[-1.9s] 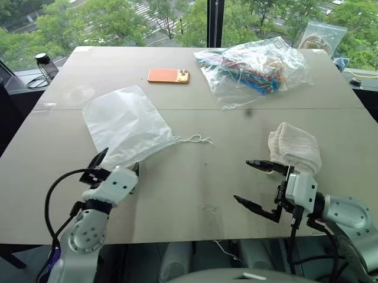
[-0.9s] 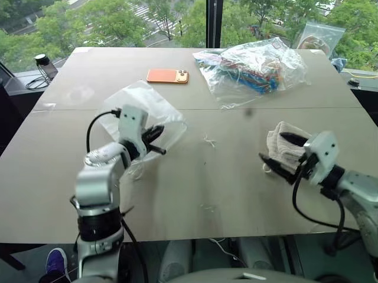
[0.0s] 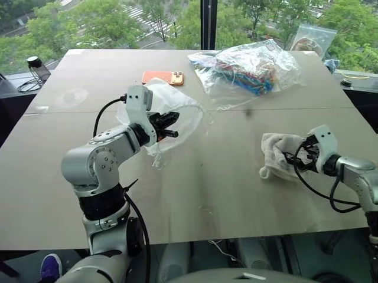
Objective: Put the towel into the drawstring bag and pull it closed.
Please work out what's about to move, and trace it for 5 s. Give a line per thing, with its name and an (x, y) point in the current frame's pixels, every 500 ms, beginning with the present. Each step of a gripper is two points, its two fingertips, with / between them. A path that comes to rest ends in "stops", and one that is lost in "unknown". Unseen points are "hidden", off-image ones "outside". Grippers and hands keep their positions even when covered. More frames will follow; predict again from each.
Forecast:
white drawstring bag: (162, 116) (175, 115) (191, 113) (191, 106) (176, 96) (169, 93) (174, 99) (162, 96) (177, 92) (172, 94) (169, 100)
cream folded towel: (286, 156) (259, 151) (227, 146) (211, 137) (215, 128) (213, 126) (208, 137) (211, 125) (212, 121) (208, 123) (202, 127)
left gripper: (178, 113)/(180, 114) (188, 114)/(189, 115) (199, 116)/(201, 117) (203, 123)/(204, 125) (204, 129)/(205, 131) (218, 126)/(219, 129) (210, 130)/(211, 132) (214, 132)/(214, 135) (211, 116)/(211, 118) (221, 125)/(222, 127) (218, 129)/(219, 131)
right gripper: (285, 153)/(282, 158) (259, 148)/(256, 152) (229, 142)/(226, 146) (215, 132)/(212, 136) (220, 124)/(217, 127) (216, 128)/(213, 131) (210, 140)/(206, 142) (209, 133)/(207, 135) (217, 125)/(214, 127) (213, 130)/(210, 132) (211, 133)/(207, 137)

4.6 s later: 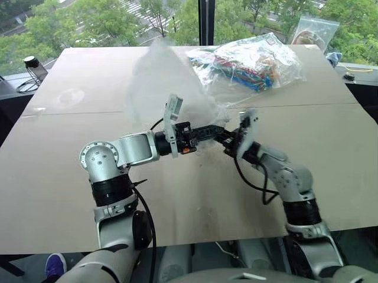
white drawstring bag: (170, 94) (170, 103) (175, 117) (183, 129) (176, 131) (169, 127) (165, 121) (182, 133) (205, 131) (203, 123) (204, 123)
cream folded towel: (207, 123) (203, 129) (206, 139) (210, 146) (207, 142) (203, 141) (194, 135) (190, 138) (205, 138) (204, 126) (201, 125)
left gripper: (224, 128)/(224, 130) (217, 130)/(218, 132) (211, 137)/(212, 138) (207, 139)/(208, 140) (200, 139)/(201, 140) (202, 140)/(203, 141) (207, 134)/(208, 136) (208, 134)/(209, 136) (206, 132)/(207, 133) (222, 127)/(223, 129) (216, 122)/(217, 124)
right gripper: (211, 132)/(209, 134) (212, 134)/(207, 138) (219, 136)/(211, 143) (229, 142)/(217, 152) (239, 130)/(226, 141) (209, 141)/(201, 148) (200, 140)/(196, 147) (199, 145)/(195, 151) (218, 145)/(209, 157) (214, 133)/(198, 154) (246, 133)/(229, 154)

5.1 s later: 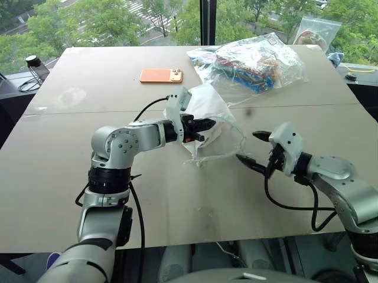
white drawstring bag: (204, 123) (204, 123) (204, 123) (204, 122) (203, 121) (202, 121) (199, 121) (200, 121) (201, 121) (202, 104) (209, 67)
cream folded towel: (200, 124) (200, 124) (200, 124) (200, 124) (200, 124) (199, 125) (197, 126) (198, 125) (200, 125) (200, 114) (210, 103)
left gripper: (214, 121)/(216, 123) (214, 121)/(216, 122) (214, 120)/(216, 122) (214, 120)/(216, 122) (214, 120)/(216, 122) (208, 119)/(211, 121) (180, 126)/(187, 131) (185, 144)/(189, 148) (189, 162)/(191, 164) (162, 117)/(163, 118) (131, 32)/(133, 34)
right gripper: (252, 133)/(236, 154) (252, 134)/(236, 151) (245, 139)/(233, 151) (239, 143)/(230, 150) (235, 142)/(232, 144) (237, 137)/(235, 139) (238, 131)/(236, 133) (239, 131)/(237, 133) (239, 130)/(237, 132) (271, 77)/(269, 79) (324, 5)/(320, 7)

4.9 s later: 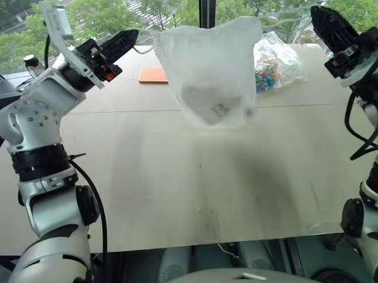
white drawstring bag: (210, 68) (208, 61) (170, 79) (184, 99) (191, 112) (190, 112) (194, 112) (206, 108) (217, 95) (228, 82) (233, 89)
cream folded towel: (211, 104) (208, 97) (174, 89) (187, 102) (194, 113) (193, 113) (196, 114) (206, 112) (218, 102) (229, 93) (234, 97)
left gripper: (137, 30)/(139, 32) (107, 40)/(110, 42) (127, 53)/(130, 55) (191, 73)/(193, 75) (223, 98)/(225, 100) (218, 104)/(223, 108) (182, 121)/(194, 131) (148, 131)/(160, 142) (148, 105)/(156, 111) (148, 78)/(151, 80) (144, 94)/(146, 97)
right gripper: (315, 6)/(311, 8) (361, 0)/(356, 0) (338, 30)/(334, 32) (261, 87)/(248, 98) (229, 110)/(216, 122) (220, 111)/(211, 119) (225, 105)/(222, 108) (245, 85)/(242, 86) (271, 59)/(268, 61) (297, 32)/(294, 35) (317, 49)/(313, 51)

